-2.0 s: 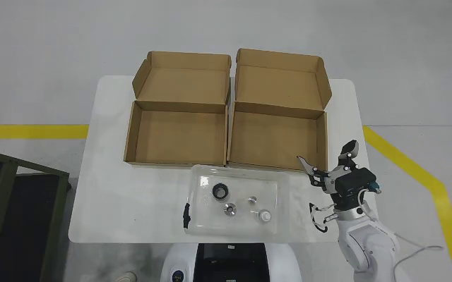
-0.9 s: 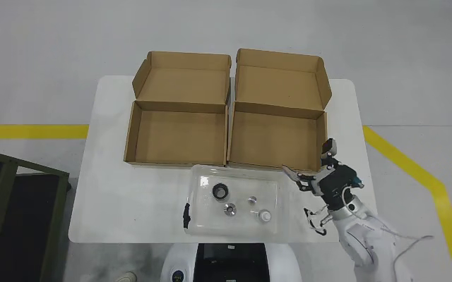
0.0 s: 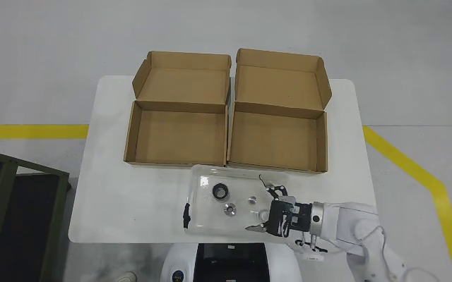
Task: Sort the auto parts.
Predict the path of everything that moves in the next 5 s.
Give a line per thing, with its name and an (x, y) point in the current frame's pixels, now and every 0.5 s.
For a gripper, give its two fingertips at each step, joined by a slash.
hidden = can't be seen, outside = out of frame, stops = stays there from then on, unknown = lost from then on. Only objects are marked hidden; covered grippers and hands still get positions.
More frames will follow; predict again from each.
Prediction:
white dropper bottle: (264, 216) (264, 216) (264, 216) (264, 216) (265, 216) (264, 216) (261, 209) (257, 195) (269, 165) (269, 153) (266, 147)
robot's right gripper: (247, 230)/(257, 177) (263, 235)/(273, 184) (263, 241)/(269, 190) (261, 234)/(265, 195) (260, 231)/(263, 199) (256, 221)/(257, 207) (253, 215)/(256, 199) (254, 198)/(258, 183) (272, 159)/(276, 148) (287, 145)/(289, 135) (270, 146)/(275, 135)

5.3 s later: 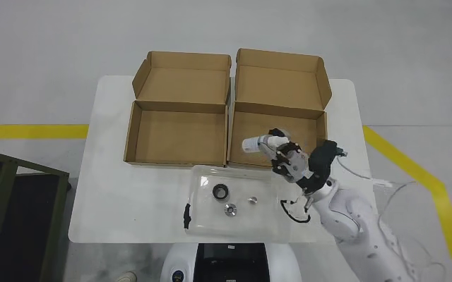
white dropper bottle: (263, 143) (252, 135) (247, 134) stops
robot's right gripper: (260, 141)/(269, 132) (246, 134)/(255, 125) (240, 131)/(248, 122) (238, 135)/(247, 125) (231, 144)/(260, 112) (237, 175)/(264, 130) (245, 209)/(263, 158) (250, 232)/(258, 181) (250, 225)/(257, 183) (248, 219)/(255, 182) (248, 211)/(251, 189)

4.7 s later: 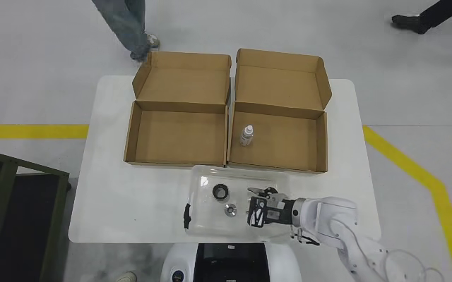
small vial with silver cap: (252, 201) hidden hidden (247, 202) (232, 195) (237, 168) (243, 157) (246, 153) (246, 153) (259, 145) (275, 136)
robot's right gripper: (247, 213)/(251, 186) (248, 208)/(251, 191) (249, 202)/(250, 196) (244, 203)/(245, 196) (230, 196)/(232, 188) (238, 169)/(240, 161) (247, 155)/(249, 148) (249, 153)/(251, 146) (249, 153)/(251, 146) (251, 147)/(253, 141) (270, 133)/(274, 129)

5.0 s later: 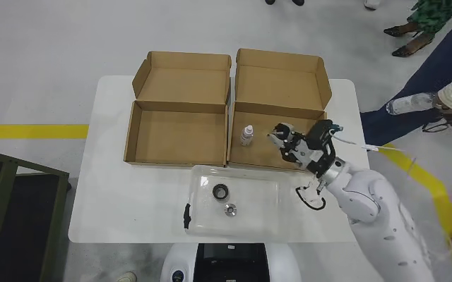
robot's right gripper: (270, 133)/(274, 129) (268, 136)/(272, 133) (267, 136)/(271, 132) (264, 141)/(270, 135) (254, 148)/(279, 125) (245, 162)/(274, 122) (228, 199)/(249, 149) (219, 214)/(232, 162) (218, 213)/(231, 161) (215, 224)/(224, 170) (225, 233)/(230, 181)

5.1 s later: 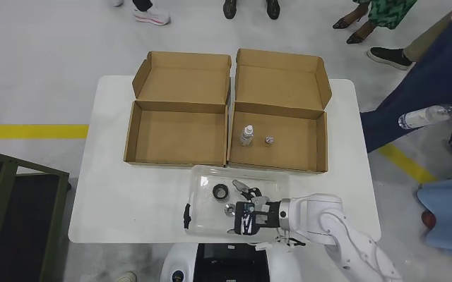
steel cylindrical bushing: (230, 210) (230, 210) (230, 210) (230, 211) (228, 212) (230, 196) (234, 168) (263, 153) (264, 153) (257, 154) (223, 158)
robot's right gripper: (229, 233)/(234, 182) (233, 225)/(236, 191) (230, 222)/(231, 198) (227, 215)/(227, 200) (227, 219)/(227, 206) (213, 210)/(216, 194) (228, 173)/(234, 157) (259, 157)/(267, 141) (257, 157)/(265, 142) (254, 157)/(262, 143) (212, 166)/(220, 152)

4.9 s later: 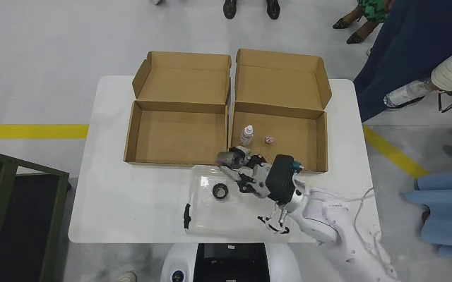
steel cylindrical bushing: (229, 159) (202, 154) (182, 148) (178, 145) (181, 146) (185, 146) hidden hidden (186, 146) stops
robot's right gripper: (221, 164)/(229, 150) (191, 160)/(198, 147) (173, 152)/(179, 139) (171, 144)/(177, 133) (175, 144)/(180, 133) (180, 149)/(185, 138) (173, 158)/(188, 127) (161, 164)/(180, 119) (170, 188)/(186, 134) (201, 206)/(215, 152) (216, 221)/(223, 171)

